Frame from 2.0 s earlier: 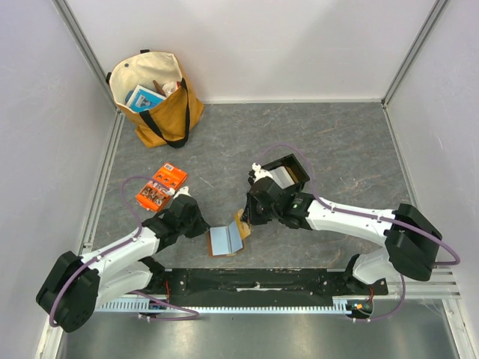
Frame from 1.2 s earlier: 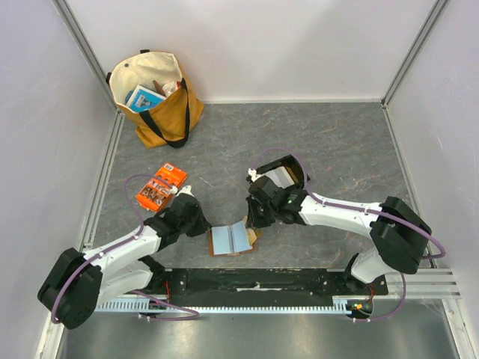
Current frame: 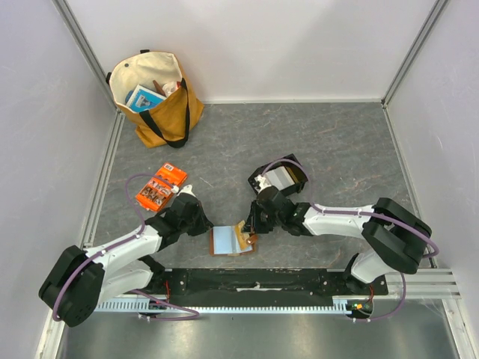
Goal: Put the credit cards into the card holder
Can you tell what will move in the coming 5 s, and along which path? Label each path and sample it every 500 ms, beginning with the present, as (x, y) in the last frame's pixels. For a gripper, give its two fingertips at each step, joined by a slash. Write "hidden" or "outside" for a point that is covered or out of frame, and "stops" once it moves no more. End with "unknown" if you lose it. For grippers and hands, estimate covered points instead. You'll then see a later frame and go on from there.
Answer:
gold credit card: (242, 234) (240, 236) (239, 239) (237, 239) (234, 239) (236, 236) (233, 239) (236, 239) (233, 241) (238, 240) (241, 240)
robot's right gripper: (243, 230)/(243, 230) (239, 232)/(239, 232) (240, 233)/(240, 233) (238, 234)/(238, 234) (235, 233)/(235, 233) (238, 229)/(238, 229) (233, 234)/(233, 234) (238, 233)/(238, 233) (234, 237)/(234, 237) (239, 236)/(239, 236) (240, 236)/(240, 236)

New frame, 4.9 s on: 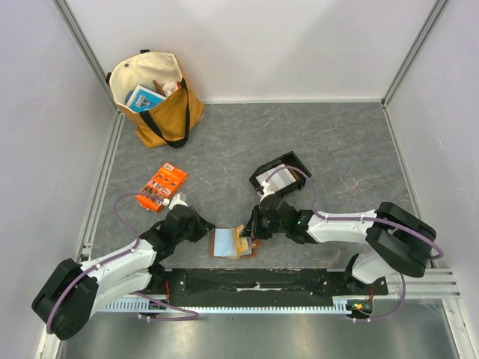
gold credit card: (241, 239) (240, 240) (240, 242) (235, 244) (235, 244) (235, 244) (232, 243) (230, 243) stops
robot's right gripper: (241, 235)/(241, 235) (238, 235)/(238, 235) (241, 236)/(241, 236) (234, 240)/(234, 240) (232, 234)/(242, 237) (233, 244)/(240, 245) (224, 245)/(231, 245) (235, 214)/(246, 213) (272, 158)/(287, 158) (275, 168)/(292, 165) (279, 166)/(288, 164)

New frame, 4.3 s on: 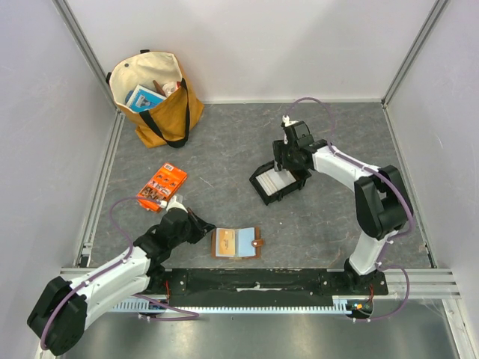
robot's right gripper: (277, 167)/(293, 166) (275, 167)/(289, 165) (283, 165)/(288, 164) (285, 165)/(287, 164) (290, 162)/(290, 162) (292, 165)/(294, 164) (291, 164)/(300, 161) (286, 167)/(298, 165) (289, 167)/(294, 166) (291, 166)/(292, 166) (284, 170)/(297, 169)

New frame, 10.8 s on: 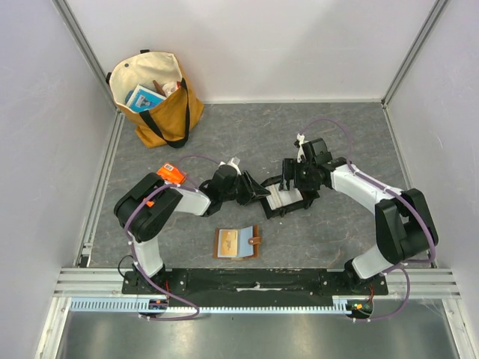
robot's left gripper: (264, 196)/(268, 193) (263, 196)/(268, 193) (261, 198)/(266, 195) (261, 198)/(265, 195) (260, 199)/(265, 196) (259, 199)/(264, 196) (260, 199)/(265, 196) (262, 200)/(267, 197) (260, 202)/(265, 198) (258, 206)/(262, 202) (258, 206)/(263, 202)
robot's right gripper: (282, 189)/(301, 189) (287, 187)/(296, 187) (293, 187)/(293, 187) (291, 190)/(291, 190) (289, 188)/(300, 188) (281, 192)/(299, 190) (274, 189)/(294, 189) (280, 188)/(302, 188) (273, 190)/(295, 191) (281, 190)/(289, 190) (290, 191)/(290, 191)

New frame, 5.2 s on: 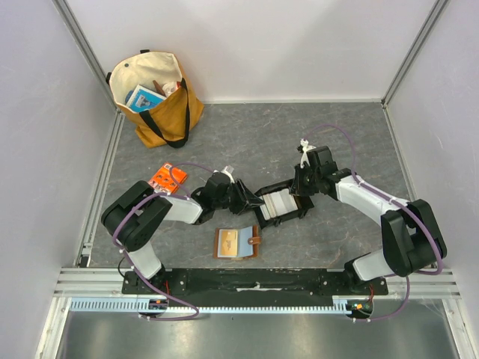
black tray of cards: (284, 203) (284, 205) (285, 206) (286, 205) (290, 204) (295, 203) (297, 203) (293, 208) (290, 212) stops
robot's left gripper: (258, 206)/(263, 203) (259, 208)/(263, 204) (259, 209)/(264, 206) (261, 205)/(265, 202) (267, 201)/(270, 199) (272, 200)/(274, 198) (277, 199)/(278, 198) (265, 214)/(267, 213) (262, 216)/(263, 215) stops
robot's right gripper: (291, 192)/(291, 192) (291, 195)/(291, 195) (293, 196)/(293, 196) (289, 196)/(302, 195) (289, 198)/(302, 197) (290, 195)/(305, 194) (294, 192)/(311, 192) (293, 197)/(305, 197) (297, 195)/(307, 195) (300, 199)/(300, 199) (299, 199)/(299, 199)

